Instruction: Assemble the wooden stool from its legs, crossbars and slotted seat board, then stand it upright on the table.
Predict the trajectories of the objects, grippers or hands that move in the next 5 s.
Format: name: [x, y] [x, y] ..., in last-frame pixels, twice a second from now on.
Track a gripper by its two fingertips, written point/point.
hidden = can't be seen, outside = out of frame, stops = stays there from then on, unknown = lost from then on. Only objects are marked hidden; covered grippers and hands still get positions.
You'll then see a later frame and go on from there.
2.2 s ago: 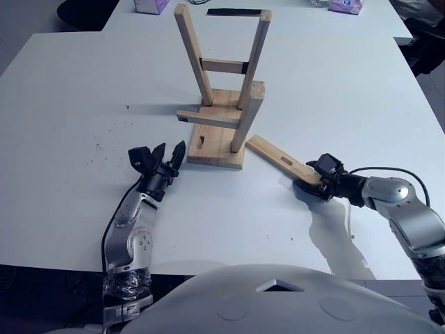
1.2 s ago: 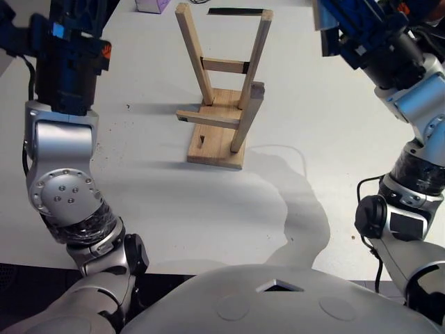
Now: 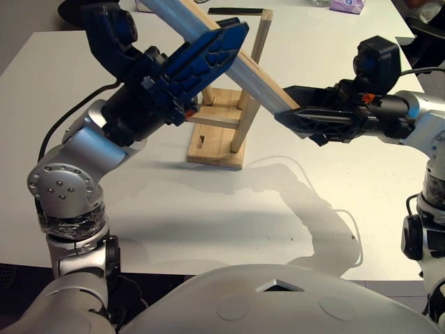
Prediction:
wooden stool leg: [213, 44] [190, 43] [99, 56] [150, 107] [181, 113] [189, 119] [198, 124] [204, 126] [211, 129] [218, 130] [222, 128]
wooden stool: [222, 102] [222, 102] [222, 102] [227, 101] [246, 101] [245, 102] [244, 103] [244, 102] [245, 102] stops
left gripper: [236, 19]/[248, 24] [187, 6]/[201, 9] [106, 35]/[124, 49] [153, 91]/[167, 102] [186, 95]/[198, 109] [194, 102]/[206, 119] [202, 109]/[214, 129] [211, 111]/[223, 130] [222, 116]/[229, 135] [228, 116]/[235, 136] [232, 116]/[238, 135]
right gripper: [274, 115]/[282, 89] [278, 97]/[276, 73] [289, 54]/[294, 35] [276, 67]/[284, 48] [279, 66]/[287, 47] [290, 60]/[299, 48] [302, 53]/[311, 48] [304, 54]/[316, 49] [308, 31]/[318, 27] [254, 82]/[258, 78] [245, 63]/[249, 59]

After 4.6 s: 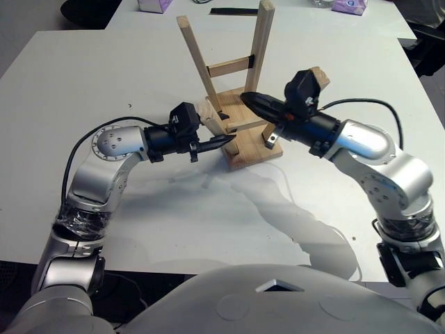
wooden stool leg: [220, 129] [222, 128] [221, 127] [211, 131] [211, 131] [211, 131] [205, 131] [200, 131] [200, 131] [195, 131] [176, 131]
wooden stool: [247, 101] [248, 100] [247, 101] [245, 106] [245, 106] [245, 106] [241, 107] [236, 109] [236, 109] [233, 110] [223, 115]
left gripper: [229, 116]/[236, 136] [233, 115]/[238, 134] [231, 113]/[237, 134] [211, 113]/[223, 143] [130, 120]/[153, 127] [151, 120]/[157, 120] [157, 60]/[168, 60] [163, 0]/[178, 0] [191, 60]/[196, 61] [170, 112]/[174, 113] [200, 152]/[204, 154]
right gripper: [240, 97]/[243, 93] [247, 54]/[250, 50] [310, 73]/[314, 69] [305, 60]/[311, 55] [315, 98]/[322, 95] [318, 91]/[322, 88] [304, 46]/[310, 44] [290, 0]/[299, 0] [276, 53]/[280, 49] [297, 81]/[299, 78] [262, 139]/[262, 134]

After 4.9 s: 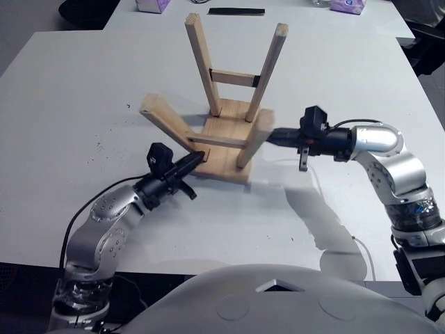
wooden stool leg: [176, 129] [174, 138] [173, 148] [172, 156] [170, 157] [170, 157] [182, 136] [194, 116] [203, 101] [205, 99] [205, 99]
wooden stool: [223, 114] [223, 120] [223, 127] [223, 131] [222, 132] [222, 132] [231, 134] [239, 135] [245, 133] [247, 130] [247, 129]
left gripper: [200, 152]/[204, 154] [198, 152]/[202, 154] [196, 152]/[200, 154] [195, 152]/[199, 154] [142, 141]/[145, 144] [163, 177]/[166, 180] [167, 170]/[169, 173] [170, 163]/[173, 167] [177, 155]/[179, 159] [174, 173]/[180, 184] [191, 165]/[194, 184]
right gripper: [262, 138]/[263, 134] [259, 139]/[260, 135] [256, 139]/[257, 136] [259, 134]/[260, 130] [298, 141]/[299, 137] [282, 177]/[282, 174] [291, 176]/[293, 173] [301, 176]/[303, 172] [309, 167]/[311, 162] [308, 178]/[311, 164] [292, 181]/[296, 162]

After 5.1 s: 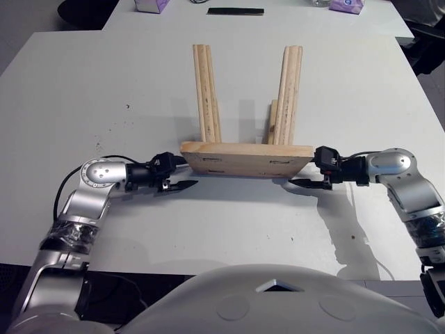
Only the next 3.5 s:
wooden stool: [247, 129] [246, 131] [238, 110] [227, 85] [217, 59] stops
left gripper: [196, 161]/[198, 182] [203, 165]/[205, 177] [189, 129]/[189, 137] [170, 81]/[167, 89] [151, 34]/[145, 41] [149, 37]/[145, 39] [0, 42]/[37, 26] [13, 40]/[54, 29]
right gripper: [288, 181]/[293, 161] [285, 178]/[289, 165] [303, 130]/[308, 121] [326, 71]/[333, 64] [350, 12]/[357, 7] [350, 10]/[380, 15] [357, 0]/[376, 0] [341, 0]/[361, 0]

